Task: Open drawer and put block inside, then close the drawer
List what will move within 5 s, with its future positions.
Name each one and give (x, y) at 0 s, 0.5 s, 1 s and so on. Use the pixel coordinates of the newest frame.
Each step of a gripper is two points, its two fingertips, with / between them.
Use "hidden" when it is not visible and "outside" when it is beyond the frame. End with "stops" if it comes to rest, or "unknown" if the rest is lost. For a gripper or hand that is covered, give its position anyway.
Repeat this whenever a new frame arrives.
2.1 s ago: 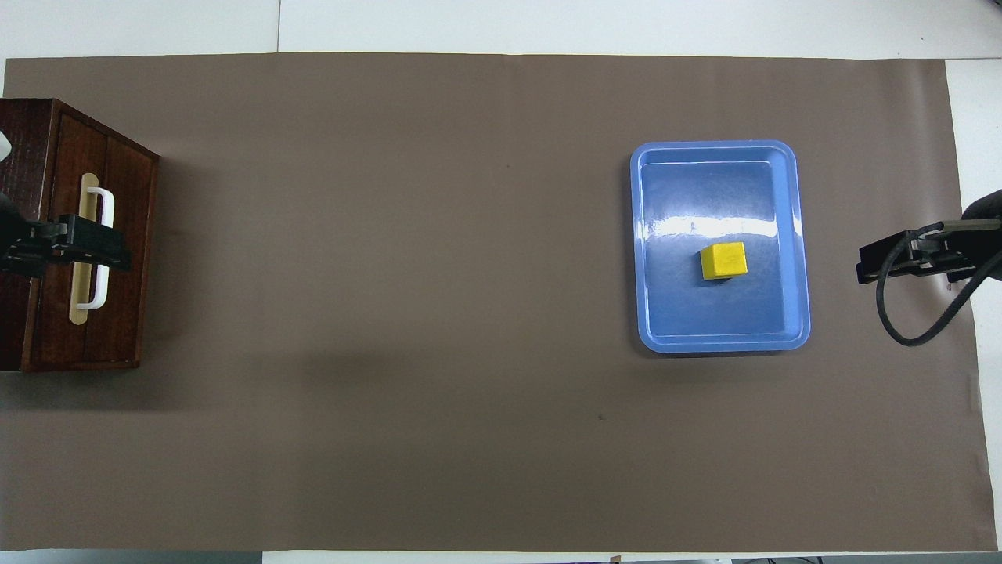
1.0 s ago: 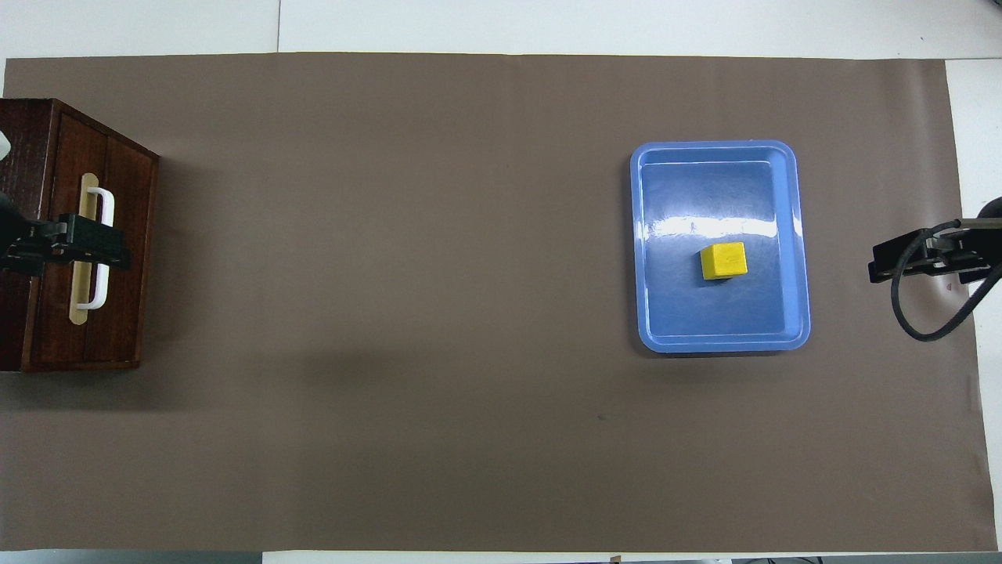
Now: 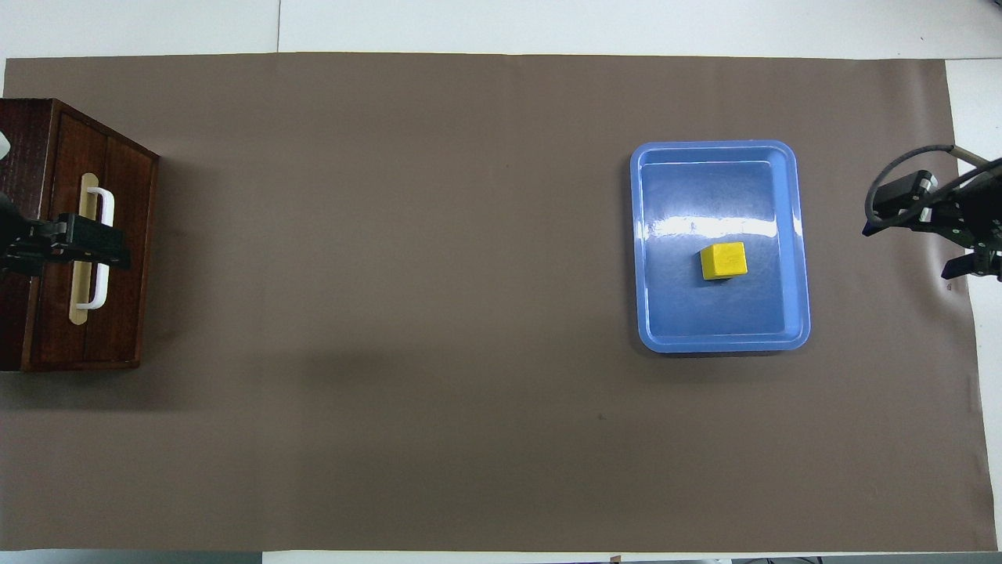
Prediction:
wooden drawer with white handle: (66, 238) (66, 238) (66, 238) (66, 238) (66, 238) (66, 238) (68, 238) (89, 238) (110, 238) (120, 238) (122, 238)
robot's left gripper: (122, 258)/(39, 265) (123, 248)/(39, 253) (153, 241)/(68, 233) (159, 224)/(80, 209) (162, 232)/(87, 217) (167, 236)/(96, 222) (182, 228)/(111, 218) (229, 226)/(161, 216) (265, 226)/(198, 221) (284, 227)/(218, 224) (284, 219)/(214, 219)
robot's right gripper: (946, 268)/(871, 229) (853, 232)/(823, 168) (786, 229)/(774, 167) (760, 278)/(745, 222) (753, 299)/(740, 244) (753, 289)/(746, 233) (741, 281)/(737, 226) (725, 280)/(719, 226) (719, 284)/(713, 230) (727, 290)/(719, 237) (731, 292)/(723, 239)

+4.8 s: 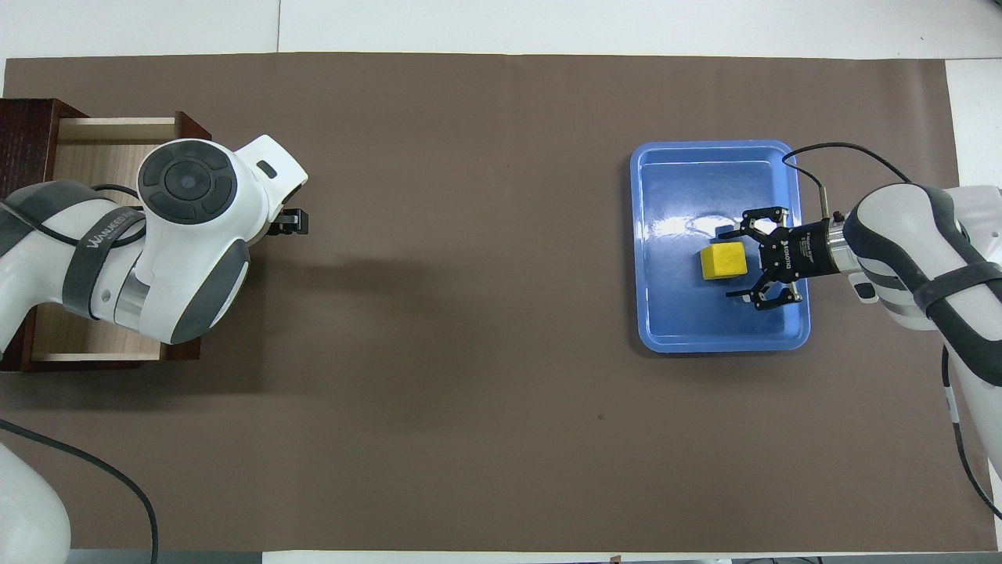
yellow block: (723, 260) (724, 261) (725, 261) (729, 243) (643, 192) (504, 193) (401, 252) stops
robot's left gripper: (285, 225)/(218, 224) (280, 214)/(208, 217) (282, 197)/(213, 224) (276, 193)/(221, 246) (260, 184)/(228, 252) (259, 170)/(257, 244) (368, 196)/(373, 268) (384, 214)/(388, 283) (384, 214)/(387, 283) (394, 221)/(397, 288) (397, 234)/(400, 273)
robot's right gripper: (727, 292)/(720, 239) (730, 293)/(723, 244) (728, 289)/(722, 246) (732, 260)/(726, 228) (664, 207)/(658, 170) (506, 218)/(505, 178) (410, 281)/(407, 241) (416, 276)/(414, 238) stops

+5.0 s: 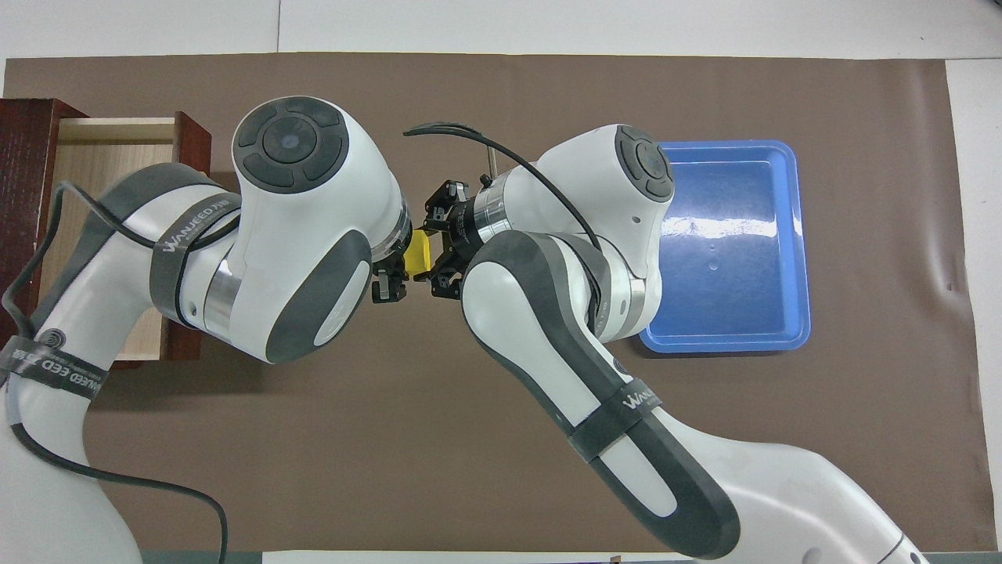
yellow block: (409, 254) (406, 249) (303, 227) (155, 214) (111, 225) (126, 242) (133, 246) (133, 244) (133, 245) (131, 248) (110, 250)
robot's left gripper: (397, 234)/(400, 273) (397, 233)/(400, 272) (321, 205)/(326, 246) (139, 190)/(140, 233) (97, 207)/(95, 247) (125, 229)/(123, 265) (127, 228)/(127, 264) (123, 220)/(124, 267) (130, 182)/(127, 251) (205, 196)/(202, 260) (187, 198)/(185, 261)
robot's right gripper: (419, 275)/(417, 236) (421, 274)/(418, 234) (520, 228)/(521, 160) (721, 242)/(689, 176) (879, 253)/(809, 220) (928, 244)/(846, 241) (939, 237)/(855, 242) (938, 241)/(854, 247) stops

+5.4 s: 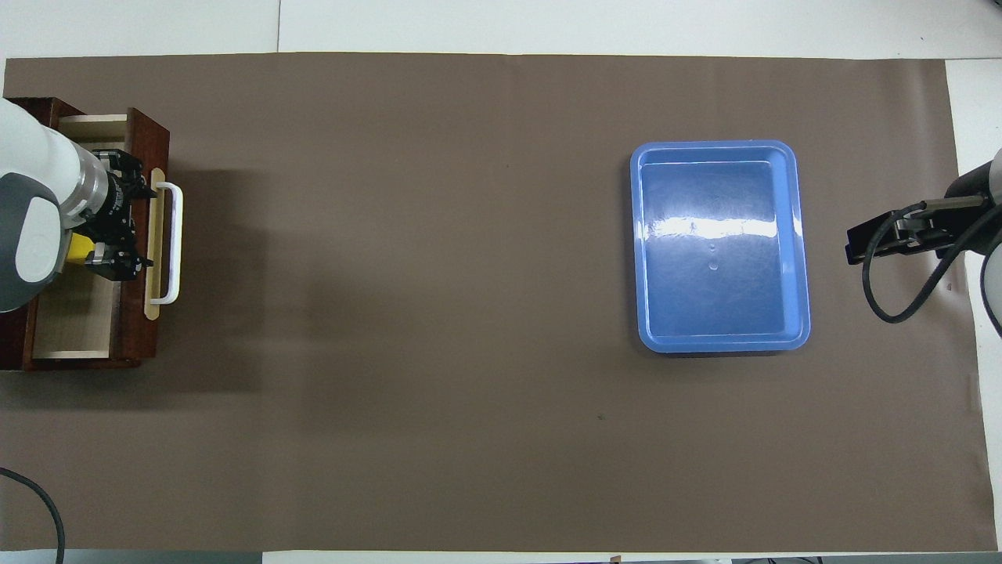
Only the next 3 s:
wooden drawer with white handle: (97, 237) (73, 237) stops
robot's left gripper: (149, 196)/(147, 259) (86, 198)/(82, 261) (69, 199)/(64, 263) (52, 201)/(29, 270) (110, 237)/(46, 292) (142, 284)/(63, 301) (139, 276)/(57, 287)

